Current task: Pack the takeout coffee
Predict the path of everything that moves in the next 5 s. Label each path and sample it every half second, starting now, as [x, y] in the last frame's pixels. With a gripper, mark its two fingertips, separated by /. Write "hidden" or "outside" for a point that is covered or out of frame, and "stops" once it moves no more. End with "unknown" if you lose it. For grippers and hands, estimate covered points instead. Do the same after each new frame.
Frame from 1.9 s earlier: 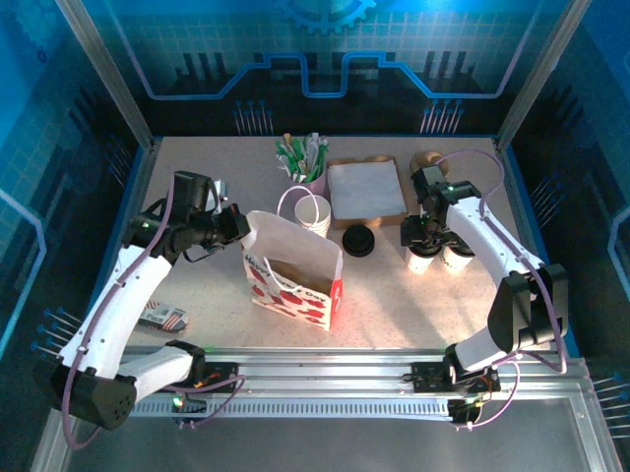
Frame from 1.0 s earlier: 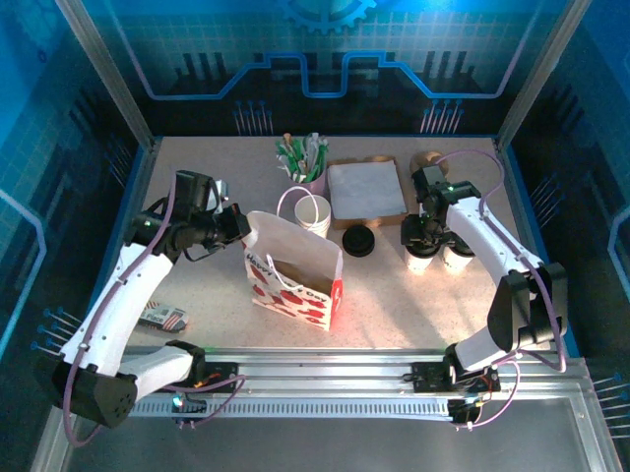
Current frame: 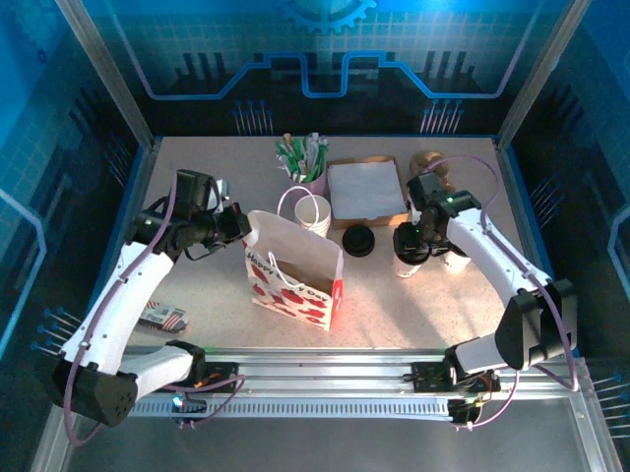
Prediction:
white coffee cup with black lid: [408, 258] [404, 262] [401, 262] [395, 252] [392, 244] [390, 236] [379, 231] [360, 231] [340, 235] [320, 242] [316, 251]
robot's left gripper: [249, 228]/[249, 228] [249, 228]/[249, 228] [250, 226]/[251, 226] [254, 225]/[254, 225] [251, 224]/[259, 221] [238, 216]/[249, 214] [226, 211]/[239, 210] [226, 214]/[238, 212] stops
robot's right gripper: [402, 247]/[425, 246] [398, 253]/[420, 250] [394, 254]/[417, 250] [389, 247]/[412, 240] [387, 242]/[409, 230] [389, 237]/[412, 224] [383, 235]/[405, 219] [369, 235]/[389, 216] [337, 240]/[356, 220] [319, 247]/[336, 227] [314, 258]/[329, 237]

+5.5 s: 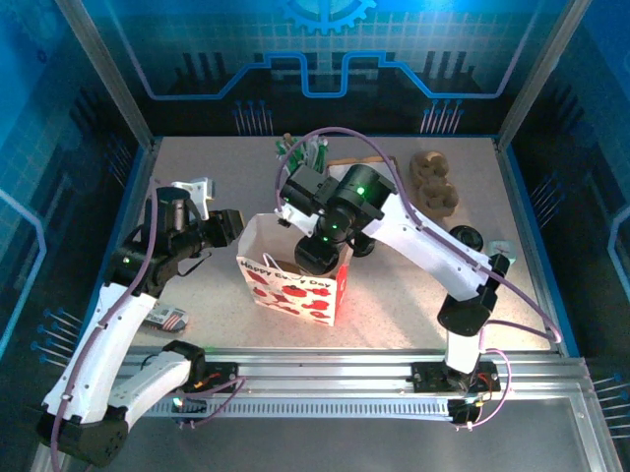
white coffee cup with black lid: [316, 261] [317, 268] [317, 271] stops
robot's right gripper: [311, 263]/[326, 243] [313, 269]/[327, 249] [313, 275]/[327, 255] [314, 279]/[327, 259] [314, 282]/[326, 262] stops

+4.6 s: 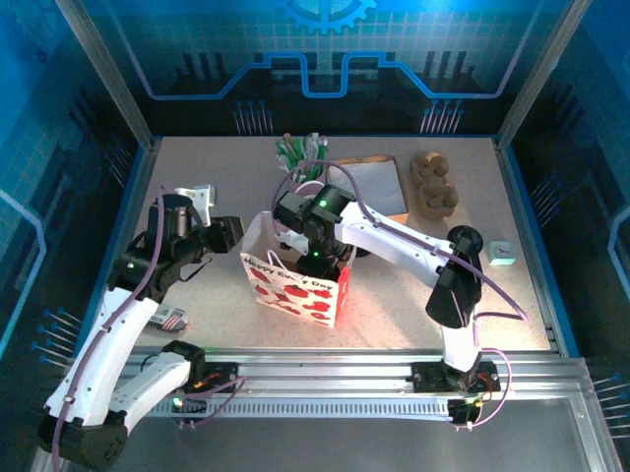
red and white paper bag: [297, 268] [298, 268] [301, 268] [306, 269] [312, 271] stops

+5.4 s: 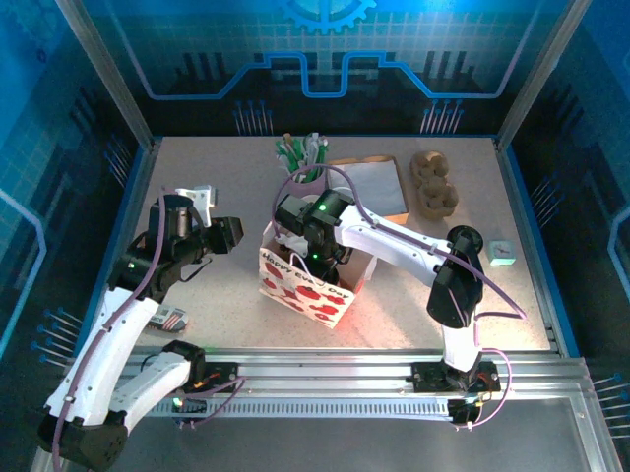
robot's right gripper: [313, 285]/[326, 268] [313, 285]/[326, 268] [312, 285]/[325, 267] [313, 284]/[326, 267] [313, 285]/[327, 266] [312, 286]/[328, 264] [311, 285]/[329, 260] [310, 287]/[331, 257] [309, 285]/[331, 253] [309, 279]/[331, 248] [307, 277]/[329, 245]

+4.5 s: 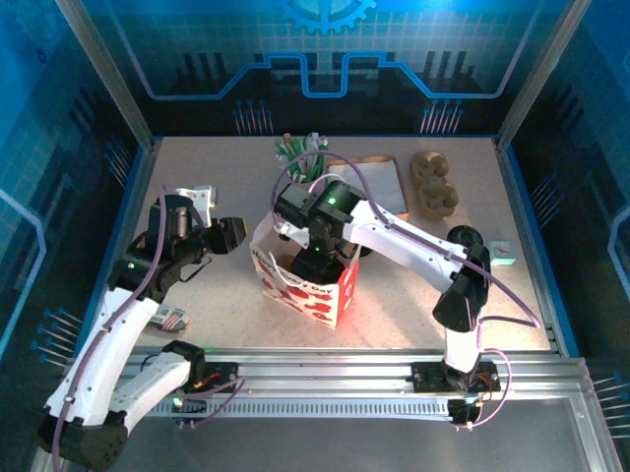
robot's right gripper: [309, 279]/[331, 248] [307, 277]/[329, 245] [306, 275]/[328, 242] [304, 274]/[327, 239] [310, 266]/[329, 237] [320, 254]/[327, 244] [330, 259]/[330, 258] [329, 270]/[329, 269] stops

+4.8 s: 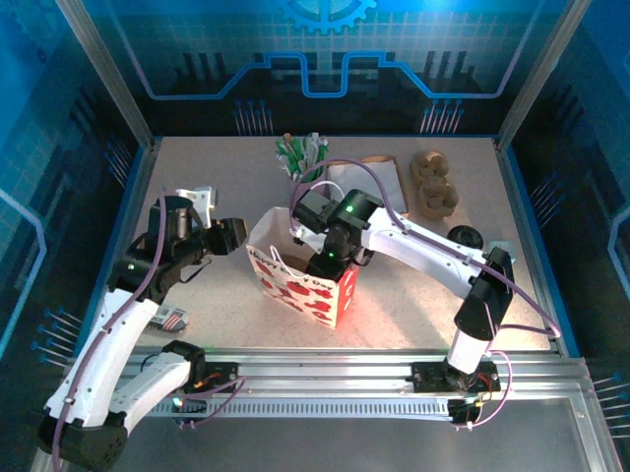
robot's right gripper: [330, 271]/[330, 270] [331, 271]/[331, 270] [331, 273]/[331, 273] [330, 274]/[331, 273] [331, 276]/[332, 275] [333, 277]/[334, 277] [335, 279]/[335, 278] [333, 275]/[334, 274] [327, 264]/[331, 260] [323, 256]/[333, 244] [320, 254]/[336, 235]

